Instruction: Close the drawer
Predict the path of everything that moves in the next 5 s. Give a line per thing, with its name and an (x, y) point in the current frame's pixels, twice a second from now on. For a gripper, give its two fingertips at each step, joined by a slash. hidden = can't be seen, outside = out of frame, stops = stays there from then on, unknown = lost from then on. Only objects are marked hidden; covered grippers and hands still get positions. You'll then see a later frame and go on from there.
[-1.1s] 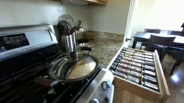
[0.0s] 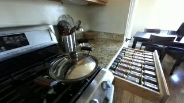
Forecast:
wooden spice drawer: (137, 73) (137, 73) (137, 73) (137, 73) (137, 73) (137, 73) (134, 72) (130, 70) (123, 68) (108, 64) (101, 62)
robot gripper: (171, 44)/(180, 47) (161, 50)/(171, 54) (157, 52)/(167, 56) (156, 55)/(167, 58) (160, 63)/(168, 64) (159, 63)/(165, 68) (155, 62)/(159, 67) (151, 60)/(154, 66) (143, 58)/(145, 64) (128, 55)/(129, 60) (120, 52)/(121, 57)

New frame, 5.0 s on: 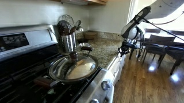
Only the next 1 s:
robot gripper: (120, 52)/(121, 57) (133, 55)/(136, 57) (145, 57)/(152, 58)

